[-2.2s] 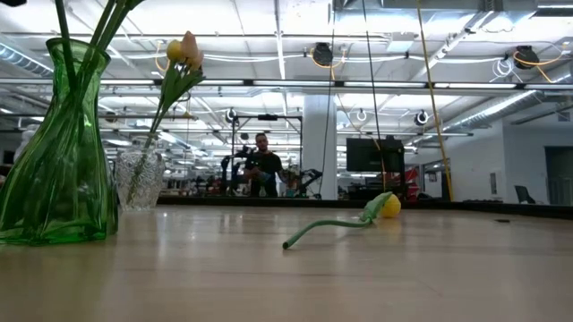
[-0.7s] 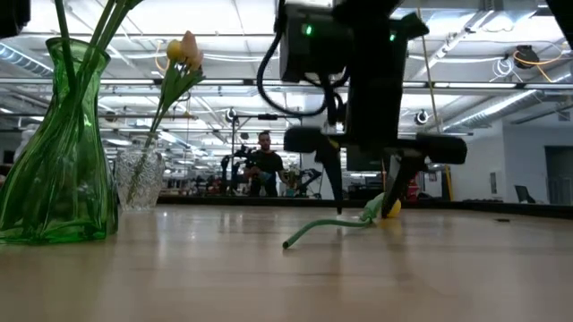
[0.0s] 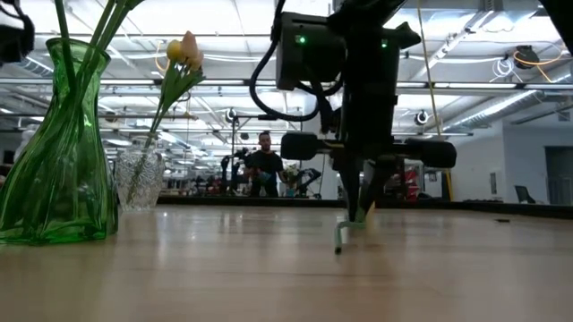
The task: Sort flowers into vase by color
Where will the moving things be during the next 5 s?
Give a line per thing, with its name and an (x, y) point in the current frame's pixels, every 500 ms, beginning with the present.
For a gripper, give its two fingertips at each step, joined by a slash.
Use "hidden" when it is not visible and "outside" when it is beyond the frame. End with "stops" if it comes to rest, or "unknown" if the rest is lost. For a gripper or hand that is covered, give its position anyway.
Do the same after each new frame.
yellow tulip with green stem: (358, 219) (339, 82) (331, 57) (323, 32) (316, 12) (313, 10) (313, 9) (302, 9) (295, 9) (294, 8) (253, 8)
robot's right gripper: (360, 222)/(362, 222) (340, 96)/(340, 96) (344, 35)/(344, 36) (312, 14)/(313, 14) (304, 5)/(304, 5) outside outside outside outside outside outside

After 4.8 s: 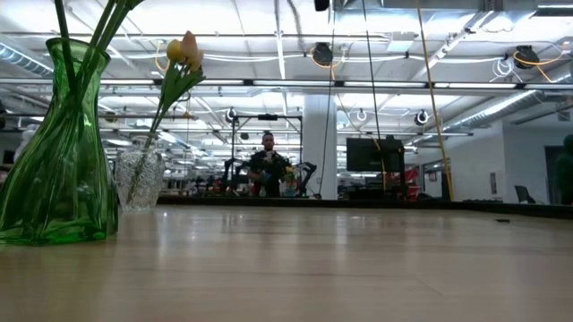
yellow tulip with green stem: (290, 7) (202, 9) (146, 13) (139, 22) (147, 33) (151, 53) (148, 79) (145, 90) (144, 90) (144, 94) (144, 95)
robot's left gripper: outside outside outside (166, 5)/(166, 5) (164, 16)/(164, 16) (168, 36)/(168, 35) (161, 72)/(162, 72) (158, 81)/(159, 81) (163, 75)/(164, 74) (159, 82)/(161, 82) (160, 90)/(162, 90)
robot's right gripper: outside (311, 3)/(315, 16) (311, 27)/(318, 39) (304, 14)/(311, 28) (303, 13)/(310, 27) stops

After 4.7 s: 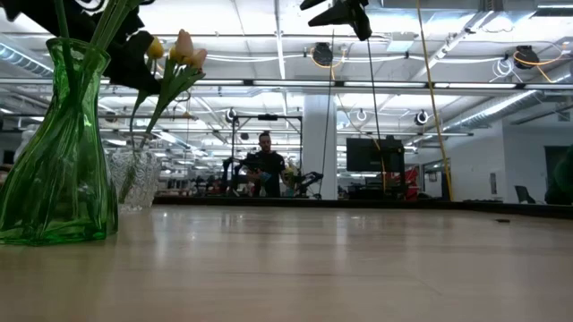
robot's left gripper: (159, 92)/(161, 92) (160, 90)/(163, 90) (159, 75)/(167, 72) (147, 62)/(152, 54) (132, 56)/(135, 48) (133, 55)/(136, 47) (106, 54)/(106, 46) (129, 44)/(126, 31) (161, 41)/(152, 28) (149, 37)/(136, 22) (145, 42)/(131, 27)
robot's right gripper: (302, 9)/(309, 24) (302, 9)/(309, 24) (302, 9)/(309, 24) (302, 10)/(309, 24) (318, 32)/(318, 33) (343, 48)/(344, 50) (373, 58)/(374, 59) (363, 73)/(364, 74) (349, 78)/(350, 80) stops

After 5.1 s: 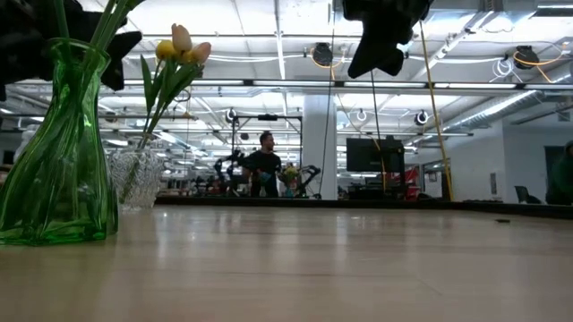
robot's left gripper: (143, 36)/(128, 20) (146, 80)/(134, 69) stops
robot's right gripper: (350, 74)/(351, 76) (350, 74)/(350, 76) (340, 70)/(340, 72) (378, 89)/(378, 91) (412, 97)/(412, 99) (431, 86)/(430, 88) (454, 65)/(452, 67) (455, 79)/(453, 81) stops

